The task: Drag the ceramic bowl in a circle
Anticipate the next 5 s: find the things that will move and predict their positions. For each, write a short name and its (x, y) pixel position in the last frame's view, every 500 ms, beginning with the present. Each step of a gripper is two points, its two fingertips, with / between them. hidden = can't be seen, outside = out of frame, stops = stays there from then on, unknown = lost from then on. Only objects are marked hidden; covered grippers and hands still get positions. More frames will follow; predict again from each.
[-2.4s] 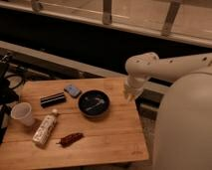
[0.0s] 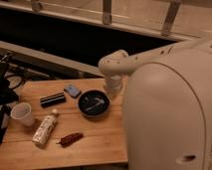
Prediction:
black ceramic bowl: (94, 104) (94, 104) (94, 104) (94, 104) (94, 104) (93, 105) (92, 105) (87, 112) (82, 115) (80, 113) (80, 113)
robot's right gripper: (110, 100)/(112, 100) (104, 98)/(111, 100) (99, 98)/(117, 104) (98, 101)/(118, 107) (102, 106)/(121, 112) (100, 108)/(117, 113) (101, 113)/(107, 115) (98, 117)/(103, 117) (92, 113)/(106, 115) (89, 113)/(105, 114) (86, 109)/(102, 111)

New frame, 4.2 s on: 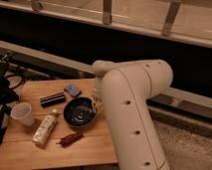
robot's right gripper: (88, 113)/(104, 115) (87, 111)/(103, 112) (87, 110)/(103, 111) (90, 112)/(106, 115) (85, 110)/(109, 113) (84, 109)/(109, 112) (83, 109)/(108, 112) (84, 115)/(108, 119) (87, 116)/(105, 119) (93, 117)/(101, 118) (95, 116)/(98, 117)

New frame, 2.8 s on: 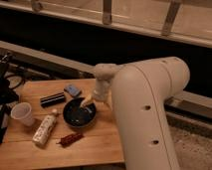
robot's right gripper: (83, 109)/(108, 112) (84, 111)/(108, 115) (84, 116)/(107, 119) (90, 117)/(102, 119) (96, 116)/(98, 117) (95, 116)/(98, 117) (96, 115)/(99, 116) (93, 112)/(96, 112) (91, 110)/(96, 110) (86, 110)/(100, 110) (88, 109)/(99, 109)

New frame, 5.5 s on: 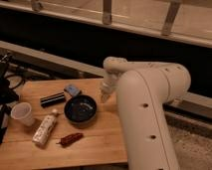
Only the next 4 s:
robot's right gripper: (101, 104)/(103, 104) (98, 105)/(101, 105) (83, 103)/(97, 102) (86, 107)/(103, 106) (87, 107)/(104, 106) (92, 110)/(105, 110) (92, 109)/(103, 109) (86, 109)/(106, 108) (88, 110)/(103, 109)

